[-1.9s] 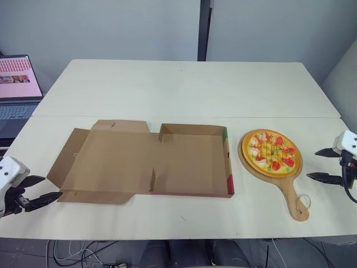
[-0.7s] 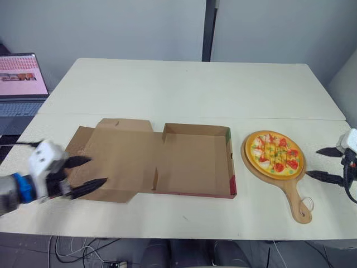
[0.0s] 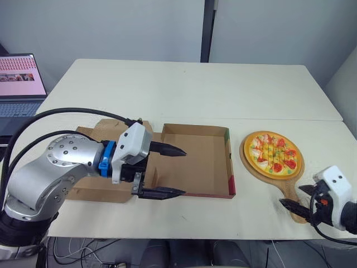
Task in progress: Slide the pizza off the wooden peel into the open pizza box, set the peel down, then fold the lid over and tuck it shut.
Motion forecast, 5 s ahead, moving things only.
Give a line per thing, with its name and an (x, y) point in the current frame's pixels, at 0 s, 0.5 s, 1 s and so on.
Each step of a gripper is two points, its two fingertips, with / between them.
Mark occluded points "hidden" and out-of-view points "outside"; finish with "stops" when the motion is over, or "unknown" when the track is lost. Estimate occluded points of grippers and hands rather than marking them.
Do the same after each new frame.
pizza: (271, 154) (270, 152) (268, 147) (264, 114) (233, 117) (213, 139) (200, 162) (199, 165) stops
wooden pizza peel: (274, 165) (274, 163) (272, 157) (268, 125) (239, 122) (230, 116) (230, 105) (263, 128) (287, 151) (287, 163) (287, 163)
left gripper: (187, 154)/(186, 192) (186, 158)/(186, 196) (184, 151)/(185, 189) (160, 144)/(166, 177) (145, 143)/(154, 173) (144, 144)/(154, 174) (146, 144)/(156, 174) (169, 134)/(177, 166) (188, 129)/(194, 163) (182, 141)/(184, 173) (142, 165)/(143, 187)
right gripper: (298, 187)/(279, 200) (292, 185)/(275, 193) (291, 179)/(281, 184) (294, 146)/(285, 153) (274, 132)/(267, 142) (265, 122)/(261, 133) (264, 110)/(261, 120) (294, 143)/(287, 151) (314, 174)/(305, 179) (301, 179)/(292, 187) (265, 157)/(261, 174)

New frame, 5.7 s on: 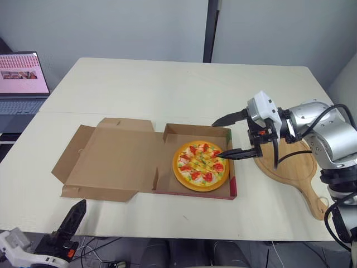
pizza: (200, 166) (200, 166) (198, 166) (192, 168) (187, 170) (182, 172) (175, 175) (167, 179) (165, 179) (167, 177) (173, 171)
cardboard pizza box: (145, 161) (145, 161) (139, 162) (128, 158) (124, 150) (128, 143) (136, 140) (144, 136) (146, 136) (150, 134) (160, 128)
left gripper: (85, 200)/(84, 207) (81, 188)/(81, 194) (80, 189)/(80, 192) (73, 183)/(73, 185) (70, 166)/(71, 168) (75, 148)/(75, 151) (83, 134)/(82, 136) (91, 120)/(90, 121) (93, 117)/(91, 119) (99, 114)/(98, 115) (113, 105)/(113, 107)
right gripper: (211, 126)/(216, 156) (211, 125)/(216, 155) (210, 124)/(216, 154) (214, 110)/(215, 132) (217, 114)/(214, 126) (214, 129)/(212, 135) (203, 116)/(198, 126) (191, 104)/(185, 117) (190, 94)/(182, 107) (192, 89)/(185, 100) (198, 90)/(195, 94)

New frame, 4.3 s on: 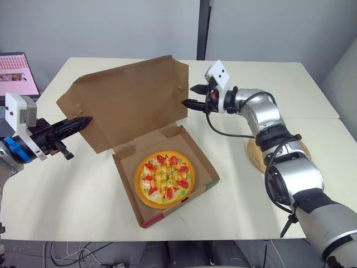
pizza: (165, 179) (171, 173) (177, 167) (182, 165) (184, 164) (179, 166) (177, 167) stops
cardboard pizza box: (146, 137) (156, 130) (170, 124) (180, 123) (185, 125) (185, 129) (185, 131) (185, 132) (182, 133) stops
left gripper: (93, 117)/(91, 119) (107, 108)/(107, 110) (127, 97)/(126, 99) (138, 94)/(137, 96) (143, 93)/(142, 95) (147, 93)/(146, 95) (147, 94)/(146, 96) (147, 96)/(146, 98) (136, 92)/(141, 98) (129, 90)/(138, 100) (135, 100)/(137, 103)
right gripper: (190, 89)/(181, 102) (196, 90)/(191, 96) (207, 91)/(205, 93) (229, 119)/(226, 123) (242, 147)/(238, 154) (228, 165)/(226, 168) (240, 129)/(229, 141) (235, 117)/(231, 122) (230, 114)/(229, 116) stops

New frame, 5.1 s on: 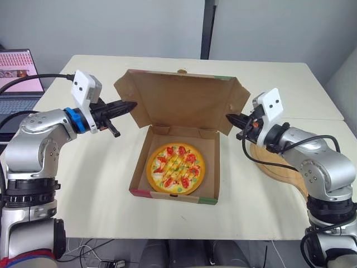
pizza: (176, 169) (176, 169) (171, 171) (167, 174) (163, 178) stops
wooden pizza peel: (286, 163) (286, 163) (282, 162) (278, 161) (275, 161) (276, 161) (277, 161) (278, 162) stops
cardboard pizza box: (180, 133) (180, 132) (173, 139) (166, 154) (160, 168) (159, 173) (160, 172) stops
left gripper: (137, 102)/(137, 104) (141, 102)/(141, 104) (137, 111)/(137, 112) (125, 130)/(126, 132) (114, 152)/(114, 154) (112, 160)/(113, 163) (107, 160)/(110, 163) (96, 159)/(103, 164) (85, 159)/(96, 165) (113, 143)/(119, 147) (148, 139)/(148, 141)
right gripper: (227, 114)/(226, 116) (225, 115)/(224, 116) (217, 121)/(216, 123) (210, 134)/(209, 136) (206, 147)/(205, 149) (207, 157)/(202, 166) (211, 156)/(202, 170) (216, 149)/(205, 162) (220, 141)/(208, 155) (222, 139)/(209, 154) (221, 148)/(210, 160)

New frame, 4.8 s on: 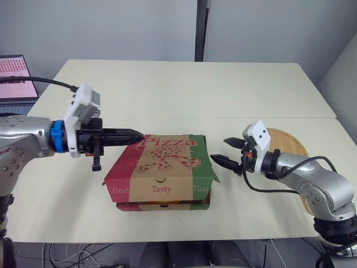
left gripper: (144, 135)/(144, 137) (153, 145)/(153, 147) (160, 153)/(160, 155) (162, 157)/(162, 159) (165, 161)/(164, 163) (167, 165)/(167, 168) (166, 170)/(165, 172) (169, 173)/(168, 175) (170, 178)/(170, 180) stops
right gripper: (223, 141)/(210, 156) (218, 159)/(211, 168) (214, 174)/(213, 177) (217, 175)/(216, 177) (216, 178)/(216, 180) (214, 185)/(214, 187) (230, 165)/(226, 177) (205, 172)/(205, 208) (198, 163)/(196, 199) stops

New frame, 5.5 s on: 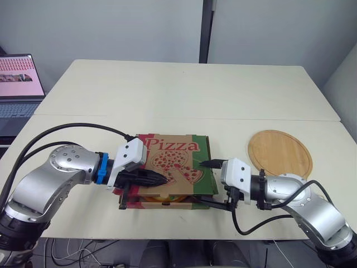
left gripper: (168, 179)/(167, 181) (165, 184)/(164, 186) (163, 184)/(163, 187) (162, 183)/(162, 185) (162, 182)/(161, 184) (157, 183)/(156, 185) (143, 182)/(143, 184) (130, 181)/(130, 183) (129, 180)/(129, 183) (129, 163)/(129, 165) (128, 153)/(128, 155)
right gripper: (199, 164)/(194, 199) (218, 166)/(211, 197) (219, 180)/(215, 194) (209, 191)/(209, 193) (211, 192)/(211, 194) (217, 191)/(217, 193) (209, 188)/(209, 190) (202, 185)/(202, 187) (198, 183)/(198, 185) stops

